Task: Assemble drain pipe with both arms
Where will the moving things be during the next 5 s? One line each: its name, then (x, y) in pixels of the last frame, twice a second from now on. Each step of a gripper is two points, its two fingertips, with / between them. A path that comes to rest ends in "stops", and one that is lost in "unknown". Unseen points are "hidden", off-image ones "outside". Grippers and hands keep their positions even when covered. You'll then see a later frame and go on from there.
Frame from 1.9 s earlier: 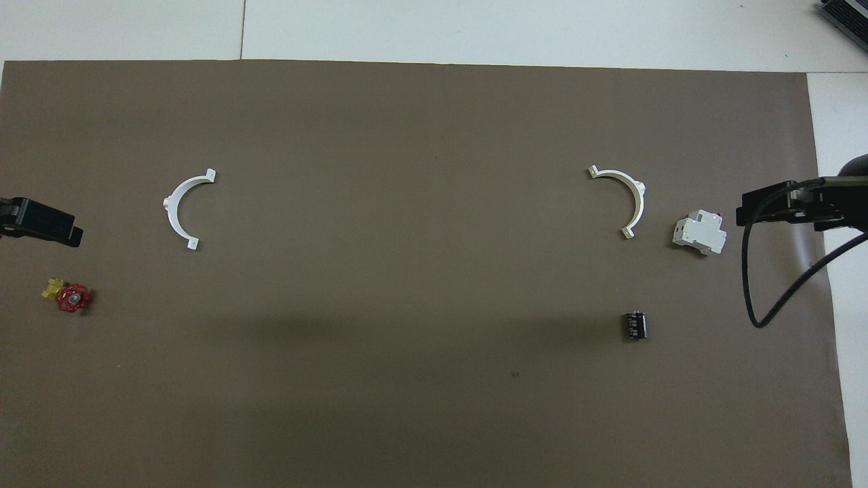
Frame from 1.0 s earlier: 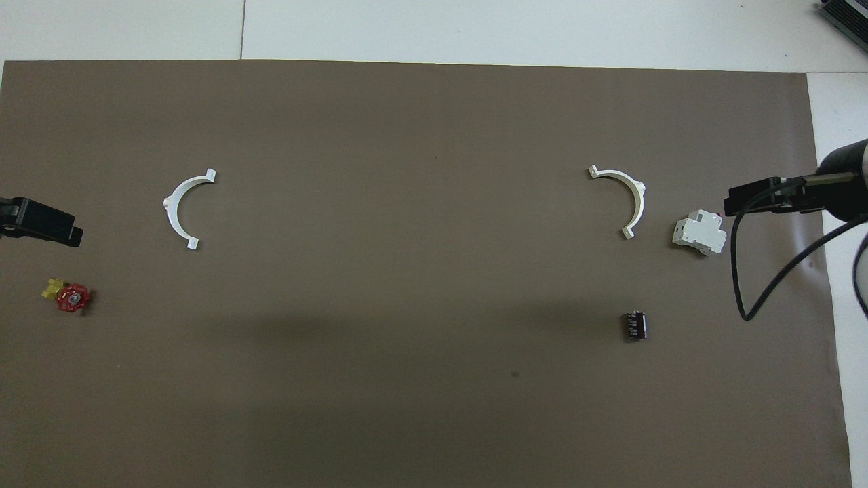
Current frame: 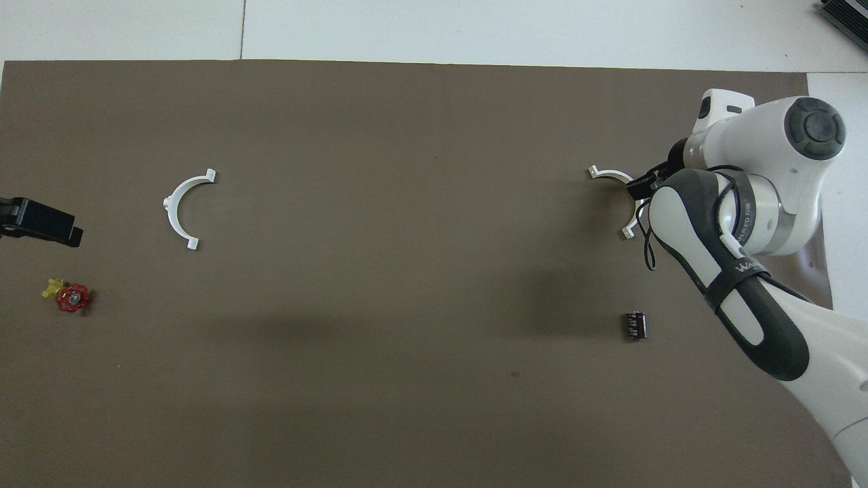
white half-ring pipe clamp: (618, 202) (618, 202) (617, 202) (595, 197) (490, 217) (448, 243) (415, 263) stops
robot's left gripper: (71, 241)/outside (73, 241)/outside (90, 233)/(18, 225) (100, 223)/(30, 216) (129, 195)/(67, 189) (146, 178)/(90, 175) (174, 187)/(128, 182) (180, 198)/(139, 193) (183, 203)/(148, 199) (178, 202)/(163, 201) (164, 200)/(154, 199)
robot's right gripper: (665, 163)/(628, 191) (651, 169)/(623, 191) (638, 179)/(630, 185) (610, 180)/(600, 185) (507, 213)/(496, 214) (447, 243)/(436, 245) (434, 255)/(423, 257) (439, 251)/(429, 253) (443, 251)/(428, 254) (491, 211)/(440, 216) (657, 198)/(595, 187)

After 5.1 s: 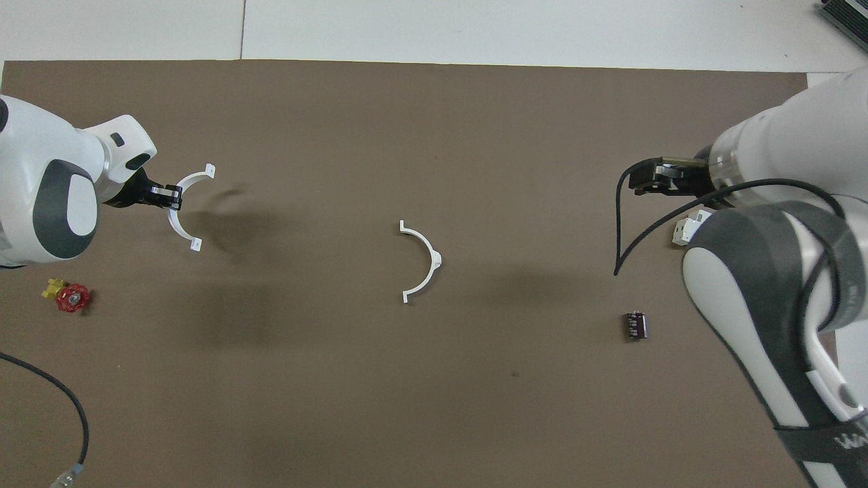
white half-ring pipe clamp: (190, 207) (254, 215) (313, 234) (343, 243) (370, 256) (374, 259) (377, 260) stops
robot's left gripper: (173, 202)/(162, 201) (248, 212)/(238, 211) (310, 234)/(299, 234) (341, 242)/(331, 243) (360, 253)/(350, 253) (364, 254)/(354, 254) (368, 256)/(357, 256) stops
robot's right gripper: (706, 197)/(642, 187) (834, 213)/(757, 203) (824, 218)/(746, 210) stops

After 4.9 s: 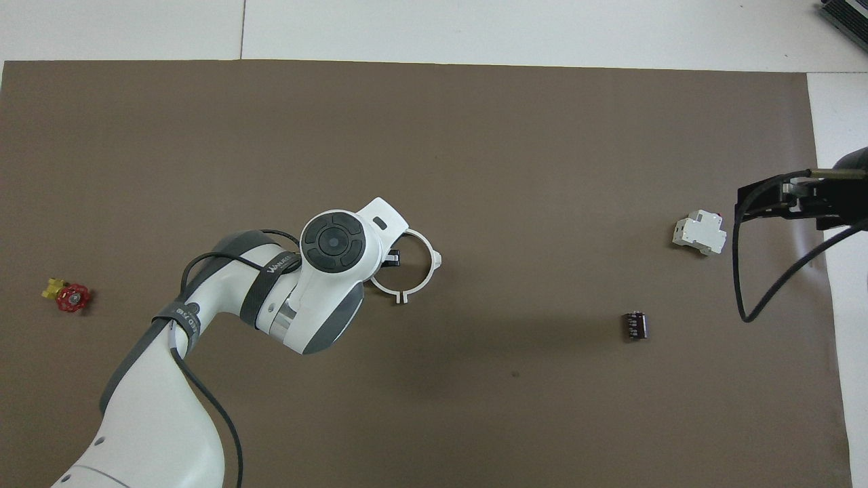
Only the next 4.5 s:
robot's left gripper: (370, 258)/(360, 259) (371, 257)/(361, 258) (371, 258)/(361, 258) (374, 258)/(362, 259) (381, 258)/(355, 258) (383, 247)/(334, 249) (303, 241)/(249, 237) (203, 241)/(147, 234) (123, 249)/(59, 246) (73, 236)/outside
robot's right gripper: (819, 219)/(741, 212) (819, 219)/(741, 212) (819, 219)/(741, 212) (819, 219)/(741, 212) (819, 219)/(741, 212) (819, 219)/(741, 212) (819, 219)/(742, 212) (818, 236)/(741, 229) (813, 238)/(738, 229) (811, 238)/(735, 230)

